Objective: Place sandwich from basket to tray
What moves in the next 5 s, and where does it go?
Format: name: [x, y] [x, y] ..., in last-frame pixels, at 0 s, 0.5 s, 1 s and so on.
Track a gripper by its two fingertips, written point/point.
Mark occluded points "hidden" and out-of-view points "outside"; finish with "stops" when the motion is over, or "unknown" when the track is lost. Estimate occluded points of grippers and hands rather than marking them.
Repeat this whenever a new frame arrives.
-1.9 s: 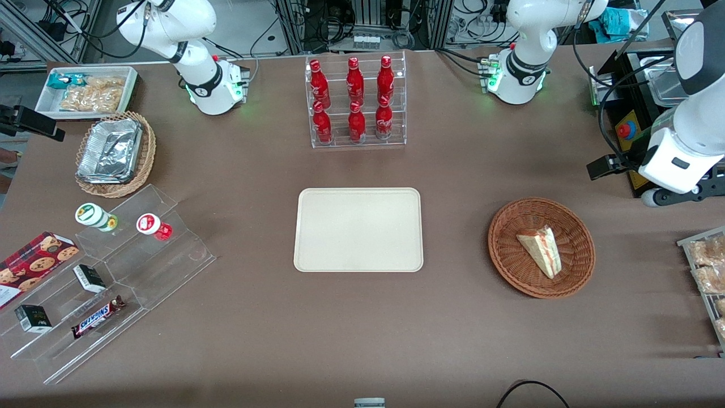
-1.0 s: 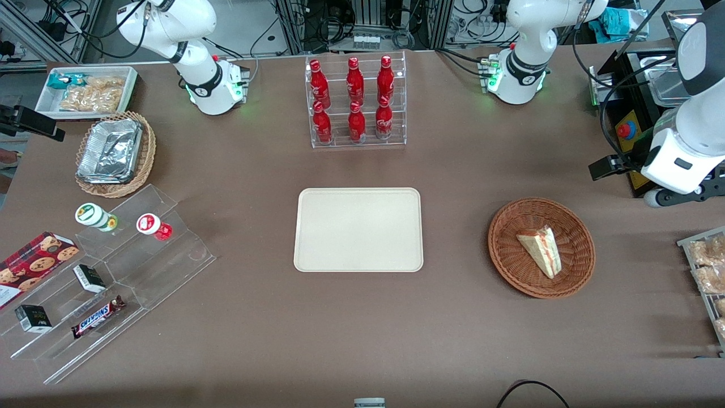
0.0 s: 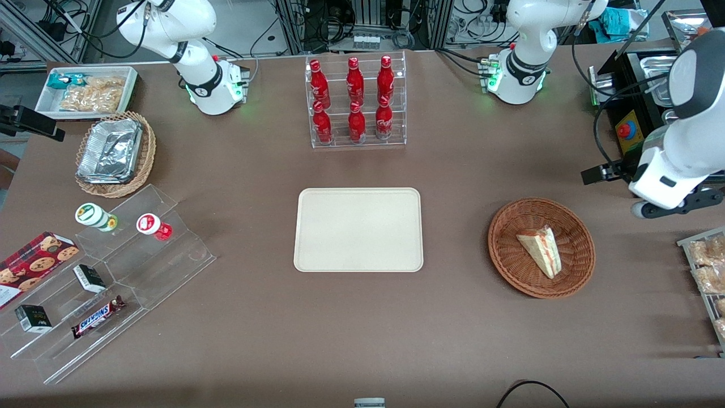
wedge sandwich: [542, 250] [542, 250] [542, 250] [542, 250] [542, 251] [539, 252] [510, 247] [442, 233] [386, 223] [363, 220] [360, 220]
gripper: [586, 179]/[628, 169] [559, 202]/[593, 190] [544, 228]/[573, 213] [531, 247]/[557, 232] [526, 246]/[549, 233] [531, 243]/[540, 237] [509, 234]/[515, 232] [435, 214]/[441, 214] [377, 204]/[385, 203] [355, 204]/[364, 204] [353, 205]/[365, 204]

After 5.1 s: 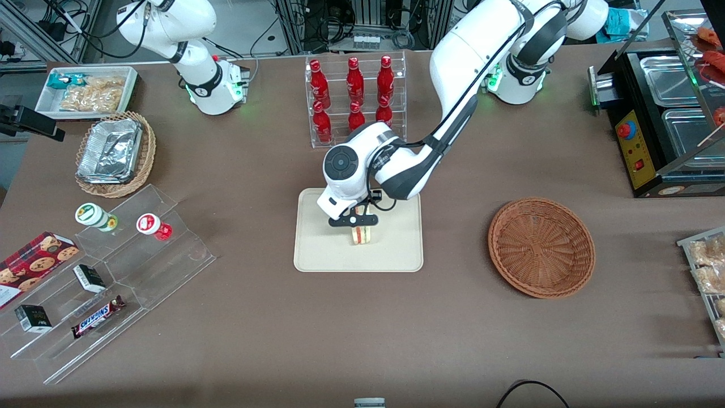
gripper: [353, 205]/[366, 204] [345, 205]/[374, 203] [369, 218]/[403, 212] [482, 185]/[523, 173] [570, 153]/[614, 139] [571, 154]/[615, 139] [568, 146]/[613, 132] [583, 138]/[631, 123] [585, 127]/[634, 112] [601, 113]/[651, 102] [607, 122]/[657, 110]

